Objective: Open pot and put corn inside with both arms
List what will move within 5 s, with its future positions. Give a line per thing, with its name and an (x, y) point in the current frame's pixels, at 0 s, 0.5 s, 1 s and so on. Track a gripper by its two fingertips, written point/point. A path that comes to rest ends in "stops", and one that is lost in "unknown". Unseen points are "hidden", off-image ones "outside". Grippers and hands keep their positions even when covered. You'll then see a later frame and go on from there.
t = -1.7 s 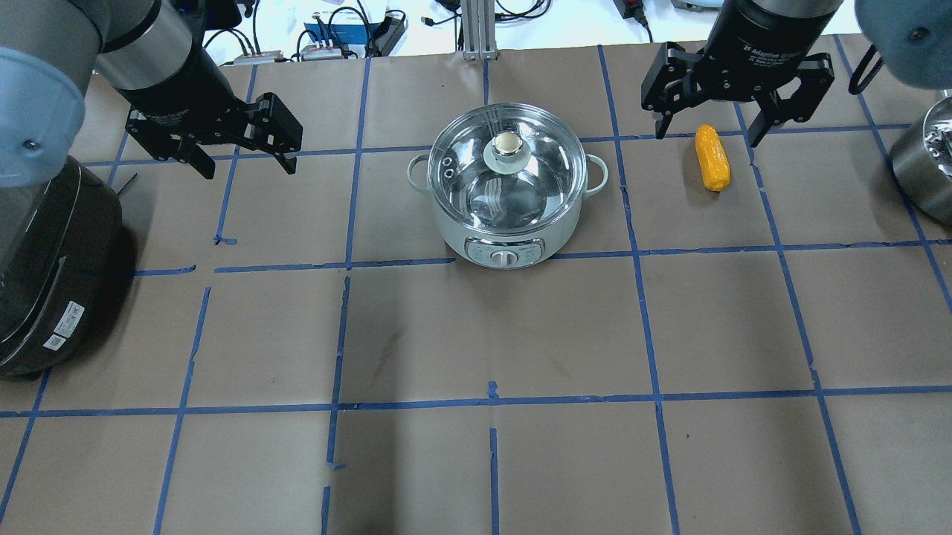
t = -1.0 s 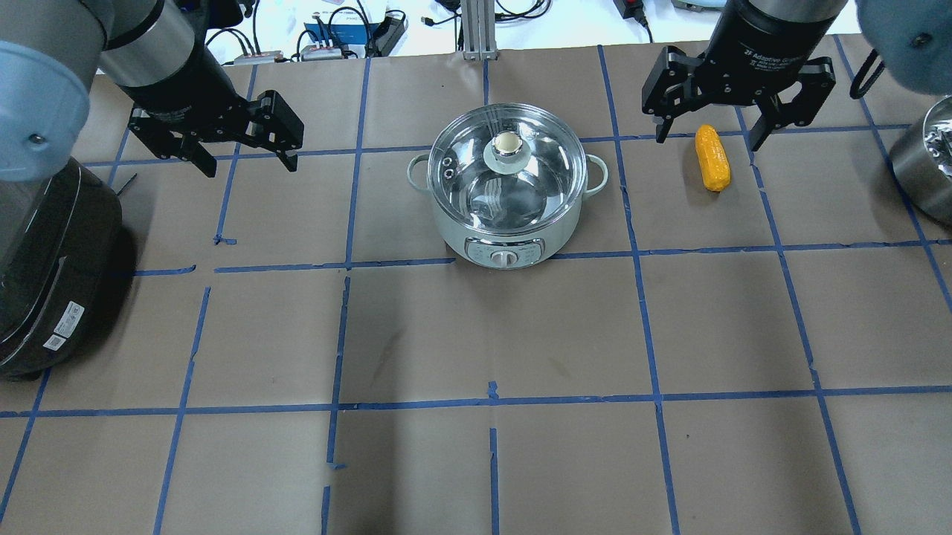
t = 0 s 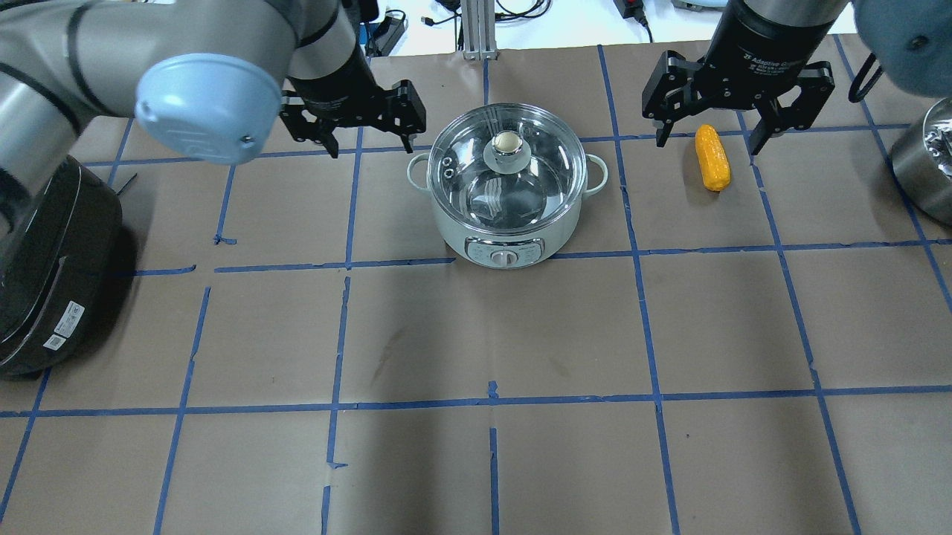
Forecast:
glass pot lid: (507, 163) (507, 163) (507, 163) (507, 163) (507, 163) (507, 163) (492, 152) (396, 133) (255, 137) (259, 181) (277, 190)
robot's left gripper: (377, 146)/(443, 141) (461, 133)/(523, 123) (475, 133)/(534, 122) (476, 138)/(535, 128) (480, 146)/(537, 137) (492, 150)/(525, 145) (480, 130)/(513, 125) (307, 84)/(344, 80) (216, 125)/(247, 123) (239, 171)/(265, 169) (259, 176)/(284, 172)
robot's right gripper: (664, 140)/(748, 147) (664, 140)/(748, 147) (664, 141)/(749, 148) (665, 143)/(749, 150) (665, 146)/(749, 153) (670, 145)/(754, 151) (715, 113)/(795, 122) (719, 120)/(777, 125) (714, 154)/(762, 156) (705, 171)/(746, 173) (715, 169)/(738, 169)

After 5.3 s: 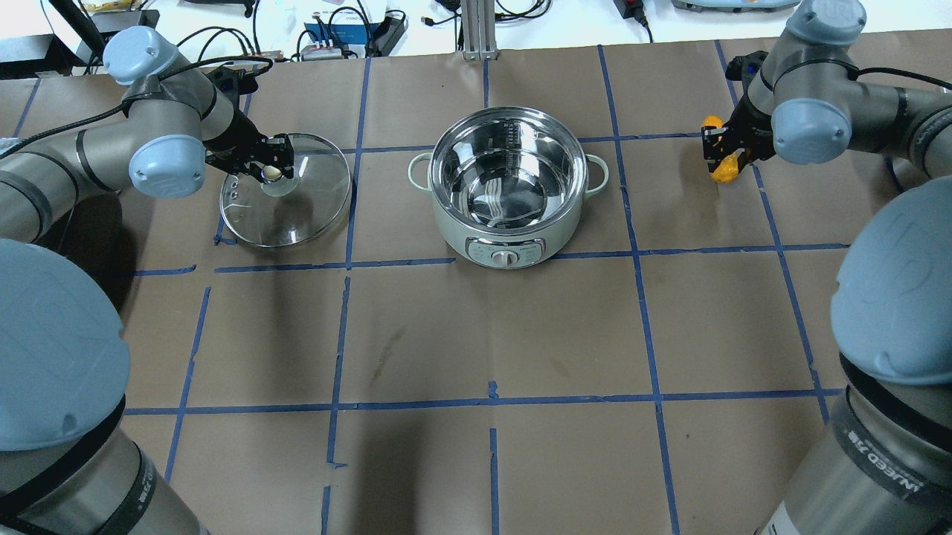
yellow corn cob: (720, 149) (612, 129) (561, 153) (519, 184) (502, 198) stops
robot's left gripper: (264, 175)/(290, 171) (249, 161)/(299, 156) (227, 161)/(293, 161) (235, 174)/(306, 176) (227, 168)/(300, 174) (227, 167)/(300, 174) (224, 163)/(297, 170) (225, 167)/(299, 173) (225, 167)/(299, 174) (223, 166)/(296, 171) (211, 169)/(286, 173)
robot's right gripper: (714, 159)/(737, 159) (617, 142)/(643, 139) (510, 186)/(536, 185) (498, 206)/(523, 206) (500, 191)/(552, 191) (581, 169)/(649, 170) (636, 183)/(720, 184) (636, 183)/(720, 184) (625, 153)/(711, 157) (618, 146)/(704, 153) (616, 143)/(701, 149)

